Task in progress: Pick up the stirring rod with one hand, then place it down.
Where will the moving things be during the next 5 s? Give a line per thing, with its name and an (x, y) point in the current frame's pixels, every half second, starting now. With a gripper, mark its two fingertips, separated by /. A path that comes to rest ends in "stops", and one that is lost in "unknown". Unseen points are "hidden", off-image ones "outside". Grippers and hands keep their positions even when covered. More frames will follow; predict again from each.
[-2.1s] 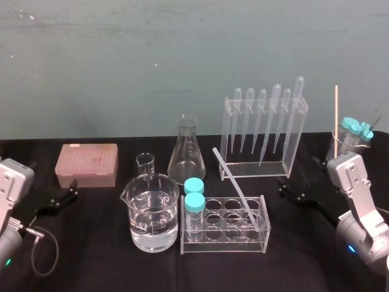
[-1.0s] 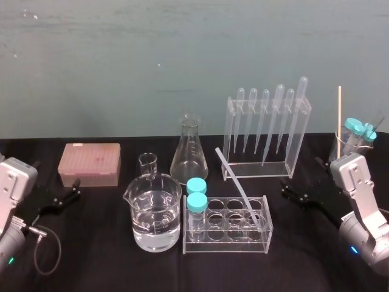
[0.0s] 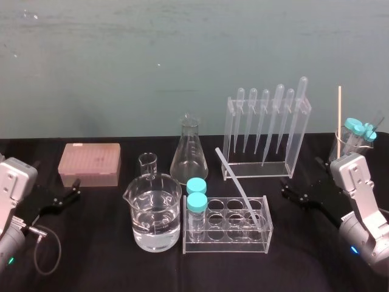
translucent white stirring rod: (239, 190) (239, 190) (239, 190) (239, 190) (239, 190) (239, 190) (239, 190) (239, 189) (239, 184) (239, 172) (247, 144)
robot's right gripper: (282, 178)/(314, 161) (282, 178)/(314, 161) (285, 145)/(321, 125) (240, 127)/(276, 100) (211, 158)/(239, 133) (210, 170)/(236, 148) (210, 171)/(236, 149) (215, 166)/(231, 152) (223, 162)/(227, 158) (228, 150)/(230, 149) (241, 106)/(243, 104)

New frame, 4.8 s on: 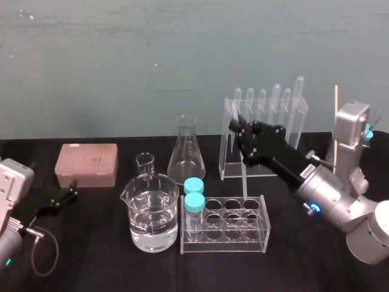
translucent white stirring rod: (240, 151) (258, 133) (264, 132) (267, 132) (267, 132) (267, 132) (267, 132) (267, 132) (267, 132) (266, 132) (264, 133)
robot's right gripper: (235, 123)/(237, 121) (257, 99)/(259, 97) (264, 106)/(266, 104) stops

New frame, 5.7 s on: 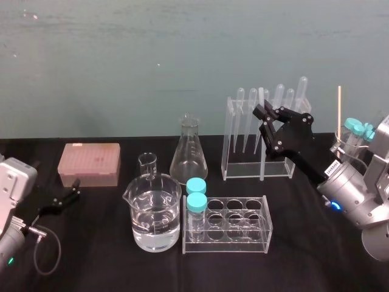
translucent white stirring rod: (261, 134) (254, 150) (246, 167) (241, 179) (241, 185) (239, 188) (237, 190) stops
robot's right gripper: (257, 107)/(259, 105) (247, 120)/(250, 118) (236, 139)/(238, 137) (228, 156)/(230, 154) (226, 162)/(228, 160) (226, 162)/(228, 159) (220, 166)/(230, 152) (215, 172)/(235, 146) (239, 106)/(269, 82) (274, 132)/(305, 116) (268, 165)/(297, 149)

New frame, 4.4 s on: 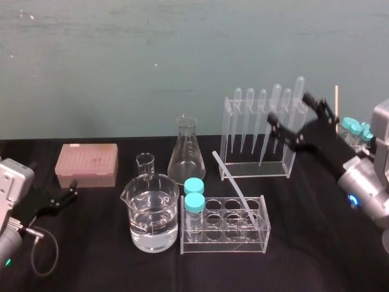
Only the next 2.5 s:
robot's right gripper: (273, 115)/(305, 99) (268, 165)/(297, 149) (268, 163)/(297, 147) stops

